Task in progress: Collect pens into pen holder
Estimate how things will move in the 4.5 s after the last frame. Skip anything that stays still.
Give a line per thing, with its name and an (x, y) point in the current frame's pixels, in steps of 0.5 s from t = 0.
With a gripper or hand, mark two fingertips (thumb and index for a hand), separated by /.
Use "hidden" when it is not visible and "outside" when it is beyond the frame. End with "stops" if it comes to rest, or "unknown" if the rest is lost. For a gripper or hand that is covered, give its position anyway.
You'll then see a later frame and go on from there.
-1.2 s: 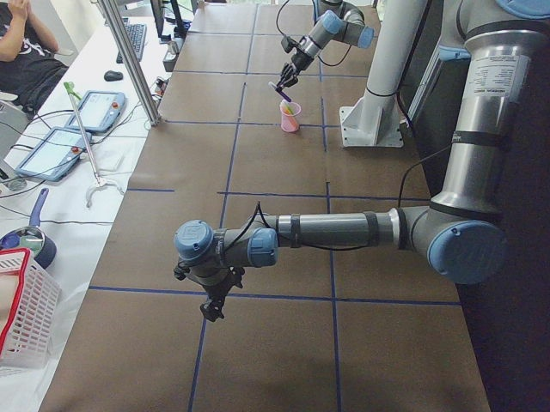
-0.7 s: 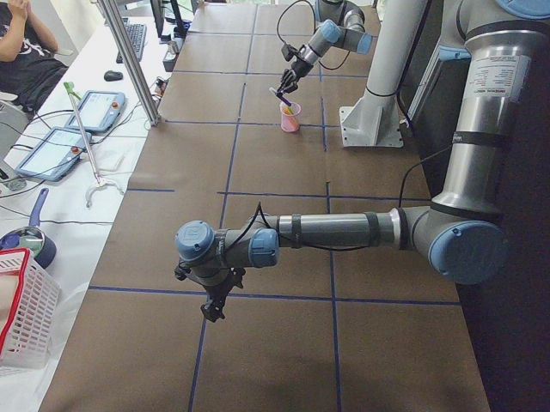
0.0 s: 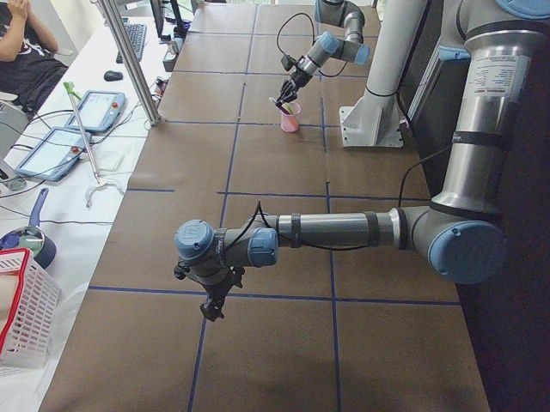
purple marker pen: (280, 106) (283, 110) (286, 113) stops
human hand on the left: (13, 2)/(23, 0) (13, 2)/(23, 0) (13, 2)/(23, 0) (12, 2)/(23, 0) (9, 1)/(21, 1) (7, 2)/(20, 1) (9, 8)/(26, 3) (23, 17)/(40, 13) (46, 28)/(59, 29) (69, 39)/(78, 45)
human hand on the right: (22, 2)/(18, 0) (22, 2)/(18, 0) (22, 2)/(18, 0) (21, 2)/(18, 0) (18, 2)/(19, 1) (17, 3)/(21, 2) (21, 6)/(27, 5) (32, 14)/(39, 14) (48, 26)/(57, 29) (65, 38)/(74, 43)
robot's left gripper: (222, 315)/(239, 288) (222, 315)/(239, 288) (222, 315)/(239, 288) (223, 316)/(240, 288) (224, 318)/(240, 290) (238, 325)/(253, 295) (241, 325)/(256, 295) (241, 324)/(256, 295) (245, 326)/(259, 296) (247, 327)/(261, 297)
robot's right gripper: (277, 108)/(277, 106) (279, 108)/(276, 101) (277, 94)/(274, 84) (267, 75)/(265, 64) (258, 47)/(255, 36) (249, 24)/(245, 14) (253, 6)/outside (272, 8)/(267, 1) (282, 7)/(278, 1) (284, 7)/(280, 0)

